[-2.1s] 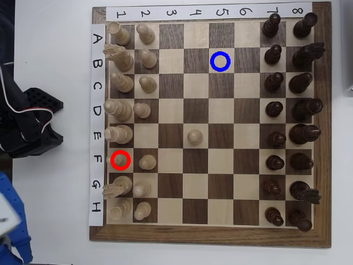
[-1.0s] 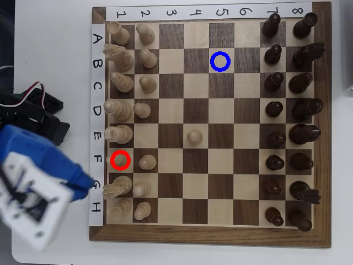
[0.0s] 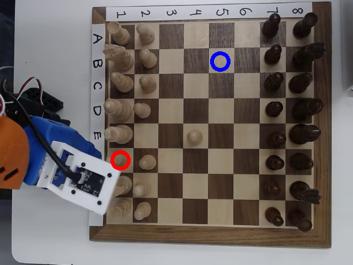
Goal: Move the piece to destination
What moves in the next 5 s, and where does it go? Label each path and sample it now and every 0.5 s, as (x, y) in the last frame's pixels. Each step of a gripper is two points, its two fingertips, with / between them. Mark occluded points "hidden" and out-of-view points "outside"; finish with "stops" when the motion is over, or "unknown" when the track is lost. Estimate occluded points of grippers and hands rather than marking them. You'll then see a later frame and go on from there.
gripper: (102, 158)/(97, 168) (103, 151)/(97, 163) (116, 151)/(109, 165) (119, 152)/(113, 166) (117, 157)/(110, 171) (116, 157)/(109, 170) (116, 155)/(109, 167) (120, 155)/(114, 166) (119, 155)/(116, 159) (119, 155)/(116, 159) (116, 154)/(113, 158)

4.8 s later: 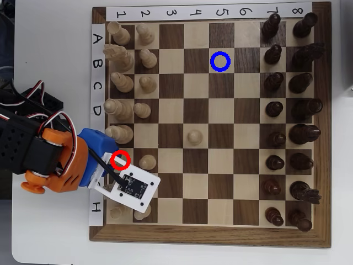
light wooden bishop: (117, 161) (117, 161) (116, 161) (113, 163) (134, 140) (154, 118) (192, 88) (210, 62) (213, 56) (216, 55) (218, 55)
gripper: (118, 155)/(115, 159) (117, 156)/(114, 160) (117, 158)/(114, 163) (115, 162)/(112, 167) (117, 162)/(115, 168) (131, 128)/(129, 135) (182, 76)/(182, 84) (211, 51)/(211, 57) (206, 45)/(207, 51) (214, 48)/(214, 53) (224, 43)/(224, 49)

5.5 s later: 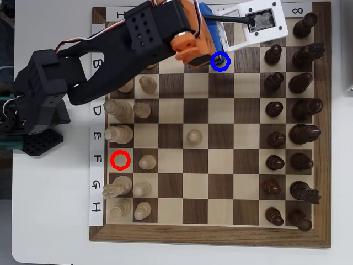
gripper: (222, 40)/(223, 45) (222, 40)/(222, 46) (228, 43)/(228, 49) (228, 48)/(229, 53) (228, 48)/(229, 53) (227, 45)/(228, 50) (227, 45)/(227, 51) (226, 43)/(229, 67) (220, 28)/(225, 57) (222, 20)/(227, 50) outside/(144, 10)

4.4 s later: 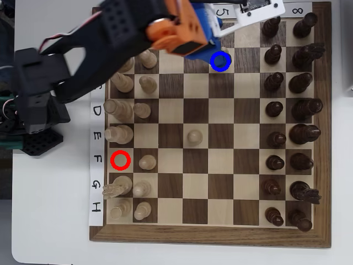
gripper: (222, 24)/(227, 54) outside/(173, 17) (21, 19)/(22, 22) outside outside outside outside (10, 249)/outside (34, 224)/(18, 254) (41, 217)/(35, 232) (46, 211)/(45, 213)

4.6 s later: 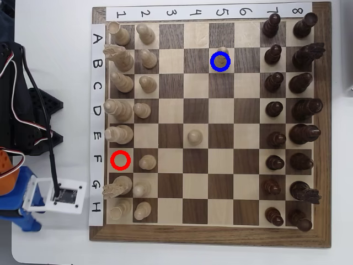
gripper: (43, 215)/(38, 227) (47, 210)/(46, 211) (48, 211)/(48, 211) (48, 211)/(48, 211) (48, 210)/(48, 210) (47, 210)/(47, 210) (41, 209)/(41, 209) (38, 210)/(38, 210) stops

